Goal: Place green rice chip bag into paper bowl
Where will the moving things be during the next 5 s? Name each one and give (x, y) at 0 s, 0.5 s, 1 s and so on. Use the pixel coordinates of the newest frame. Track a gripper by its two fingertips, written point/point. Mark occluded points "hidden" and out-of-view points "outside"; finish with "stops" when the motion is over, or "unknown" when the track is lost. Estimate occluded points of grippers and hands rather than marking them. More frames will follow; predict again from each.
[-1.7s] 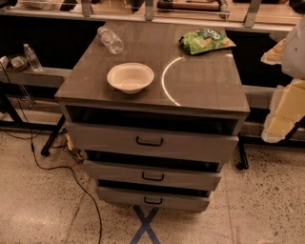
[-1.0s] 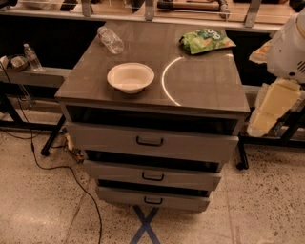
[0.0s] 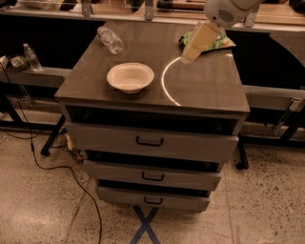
green rice chip bag: (205, 41) (205, 41) (205, 41) (205, 41) (205, 41) (206, 40) (208, 39) (203, 39) (193, 36) (186, 36) (182, 31)
yellow two-finger gripper: (184, 61)/(202, 1) (178, 64)/(197, 16) (177, 62)/(198, 24) (180, 56)/(201, 30) (183, 51)/(204, 30) (188, 46)/(205, 31) (194, 42)/(202, 34) (193, 38)/(198, 33) (185, 30)/(191, 26) (179, 28)/(185, 23) (176, 19)/(182, 14)

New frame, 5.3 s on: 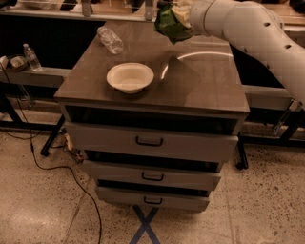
green rice chip bag: (177, 25) (166, 20) (155, 27) (141, 32) (132, 31) (131, 36) (133, 50) (134, 52) (134, 55) (127, 47) (120, 39)
white paper bowl: (131, 78) (131, 78) (131, 78) (131, 78) (131, 78) (131, 78) (131, 77) (130, 74) (130, 71) (129, 74) (129, 76)
yellow two-finger gripper: (172, 9)/(178, 3) (161, 1)/(167, 0) (152, 7)/(157, 3) (140, 12)/(145, 5) (133, 10)/(138, 3) (134, 12)/(140, 6) (139, 28)/(144, 21) (140, 33)/(145, 27) (141, 39)/(145, 33) (133, 27)/(137, 21) (125, 15)/(130, 9)

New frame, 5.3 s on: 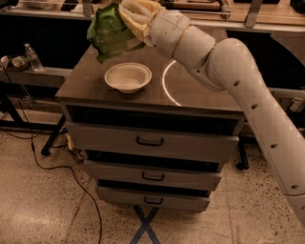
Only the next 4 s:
green rice chip bag: (115, 34) (122, 38) (128, 42) (132, 51) (137, 65) (144, 73) (147, 78) (151, 81) (157, 82)
white paper bowl: (128, 77) (127, 78) (126, 79) (123, 82) (124, 85) (126, 84) (128, 83) (130, 85) (133, 90)
yellow two-finger gripper: (119, 7)/(124, 0) (125, 13)/(130, 7) (132, 19)/(136, 13) (137, 30)/(142, 25) (134, 50)/(153, 28) (128, 68)/(173, 21) (131, 70)/(186, 16) (136, 66)/(192, 13) outside

